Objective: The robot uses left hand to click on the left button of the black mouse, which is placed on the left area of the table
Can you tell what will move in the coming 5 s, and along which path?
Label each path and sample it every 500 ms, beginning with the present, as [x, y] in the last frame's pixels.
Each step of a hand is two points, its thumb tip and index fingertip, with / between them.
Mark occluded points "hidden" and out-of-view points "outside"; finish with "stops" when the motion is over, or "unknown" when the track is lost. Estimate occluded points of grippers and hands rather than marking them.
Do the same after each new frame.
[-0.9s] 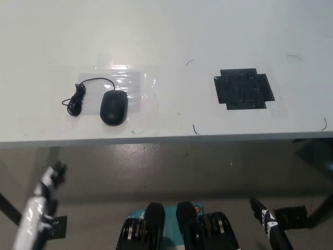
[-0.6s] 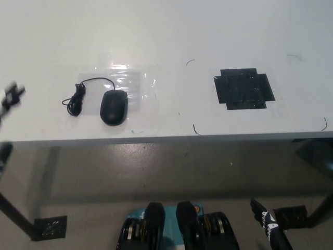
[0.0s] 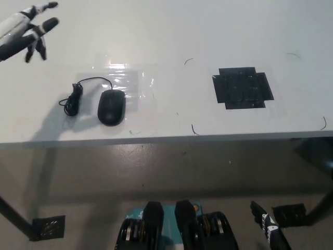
left robot hand: [57, 20]/[57, 4] [77, 33]/[53, 34] [109, 42]/[94, 49] [133, 62]/[113, 67] [131, 68]/[111, 74] [128, 72]/[107, 79] [132, 79]/[110, 91] [130, 75]/[112, 93] [127, 70]/[108, 87] [122, 69]/[103, 86] [127, 63]/[107, 80]
right robot hand: [235, 249]/[252, 202] [236, 249]/[253, 202] [236, 249]/[255, 201] [235, 249]/[256, 198] [233, 247]/[256, 195] [233, 246]/[257, 194] [233, 244]/[258, 194] [234, 244]/[258, 194] [234, 243]/[258, 194] [235, 239]/[259, 190] [235, 233]/[259, 183]

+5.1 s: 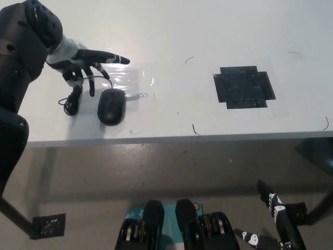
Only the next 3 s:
black wired mouse: [111, 107] [111, 107] [111, 107] [115, 110] [114, 111] [113, 112] [117, 112]
left robot hand: [129, 61]/[109, 78] [130, 65]/[108, 79] [128, 81]/[106, 96] [133, 75]/[111, 90] [136, 56]/[120, 72] [133, 127]/[123, 140] outside
right robot hand: [235, 231]/[259, 181] [235, 230]/[260, 180] [235, 230]/[260, 180] [237, 228]/[262, 177] [237, 229]/[262, 178] [237, 235]/[261, 185] [236, 241]/[261, 192]

